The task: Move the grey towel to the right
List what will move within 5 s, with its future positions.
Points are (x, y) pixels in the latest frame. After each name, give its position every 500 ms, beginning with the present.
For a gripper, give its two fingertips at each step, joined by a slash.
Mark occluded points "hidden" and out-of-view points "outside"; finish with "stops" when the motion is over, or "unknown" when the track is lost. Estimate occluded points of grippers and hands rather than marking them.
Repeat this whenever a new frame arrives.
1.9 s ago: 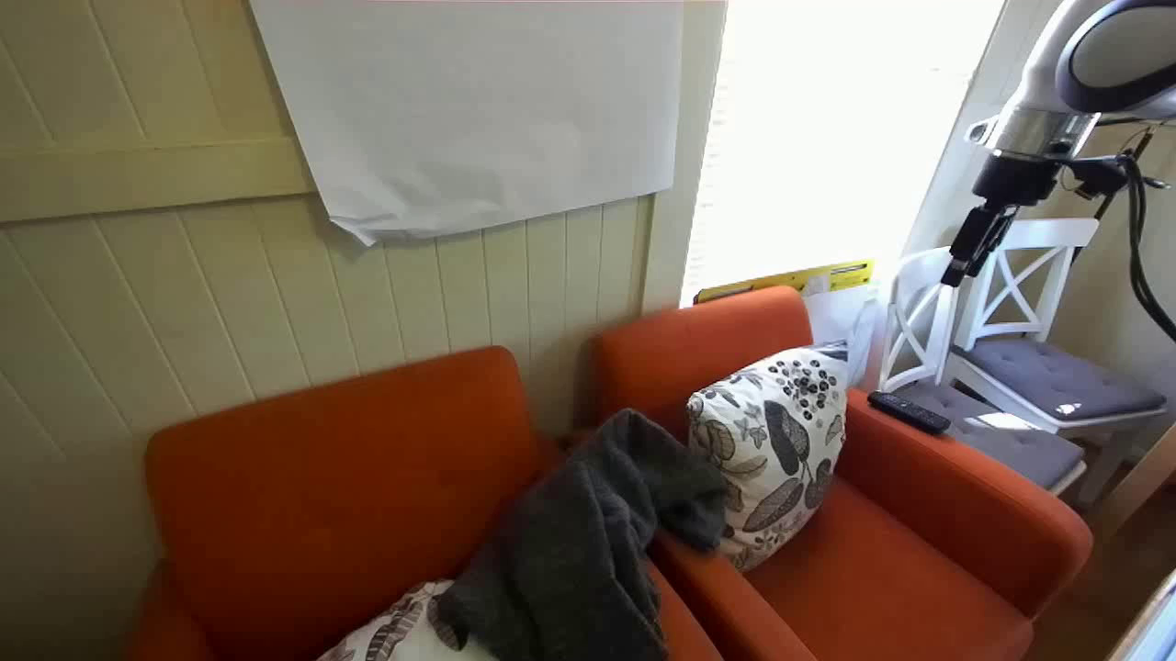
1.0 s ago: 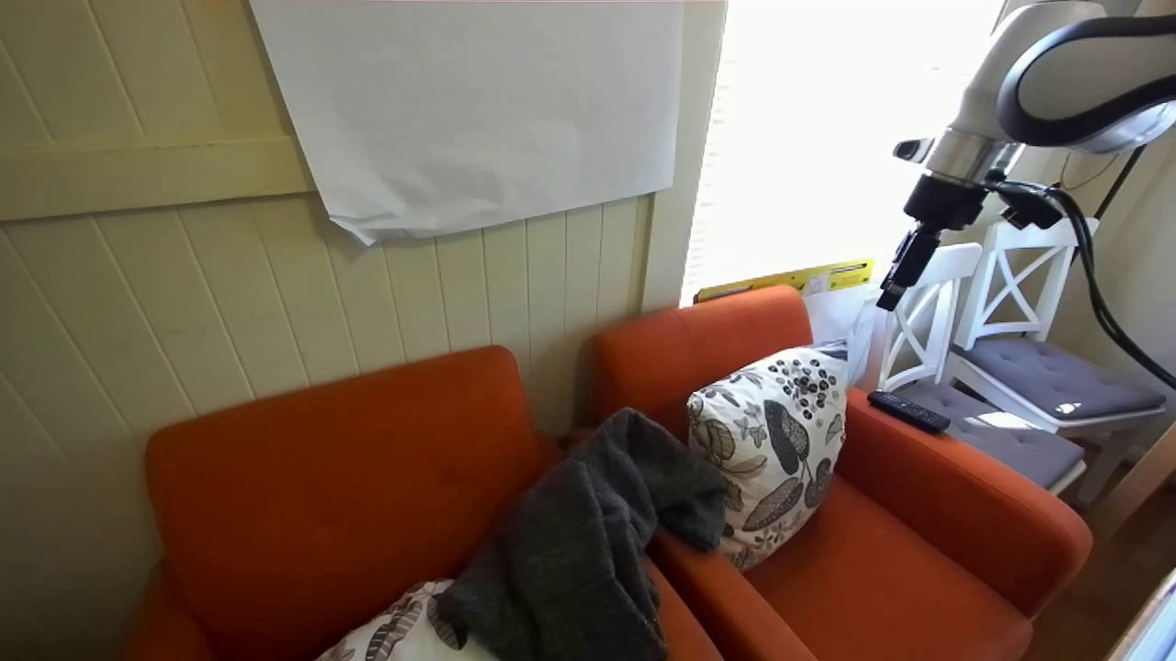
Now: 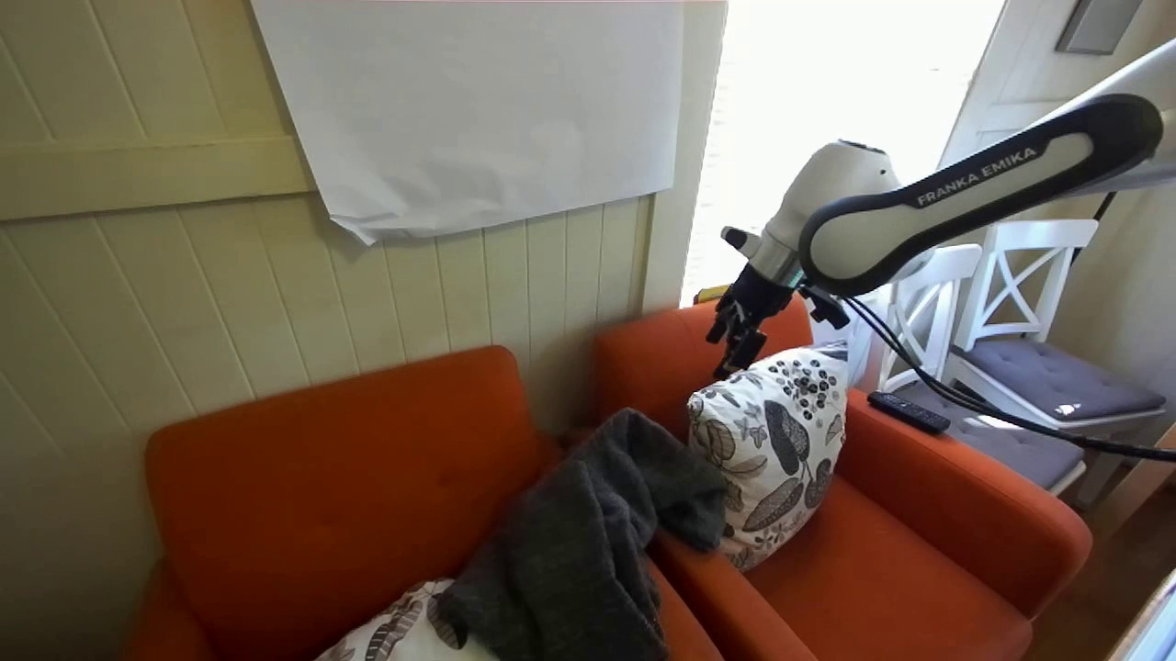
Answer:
grey towel: (581, 547) (581, 547) (581, 547) (581, 547) (581, 547) (581, 547) (581, 547) (582, 546) (595, 540) (634, 510) (674, 485)
gripper: (711, 343)/(718, 377) (702, 371)/(709, 403) (699, 372)/(707, 404) (669, 383)/(681, 414) (646, 403)/(664, 430) (643, 427)/(657, 448) (646, 441)/(651, 447) (658, 441)/(659, 442) (675, 403)/(675, 404) (744, 354)/(744, 355) (834, 323)/(833, 324)

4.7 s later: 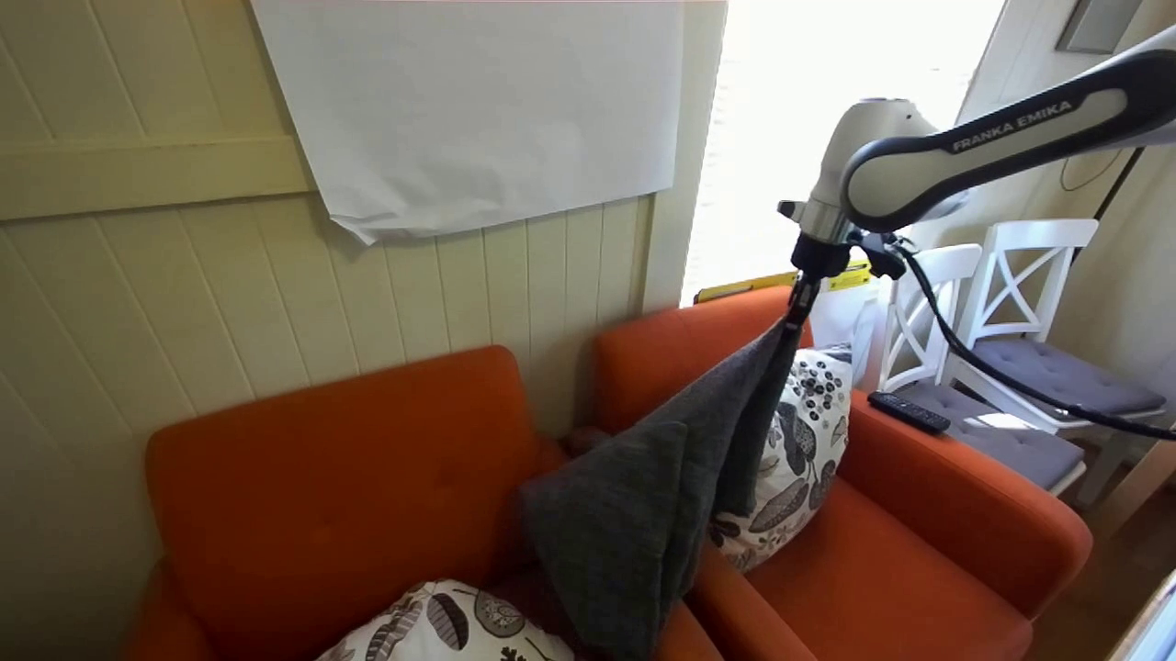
grey towel: (656, 492) (689, 478) (720, 465) (740, 457) (754, 453) (769, 449) (774, 445) (780, 441) (789, 438) (799, 435) (788, 450)
gripper: (786, 338)/(786, 339) (841, 323)/(841, 324) (841, 318)/(840, 319) (854, 300)/(852, 301) (864, 308)/(862, 308) (856, 314)/(854, 314) (848, 319)/(846, 319) (845, 323)/(843, 323) (855, 337)/(845, 335) (884, 304)/(853, 299) (932, 277)/(881, 276)

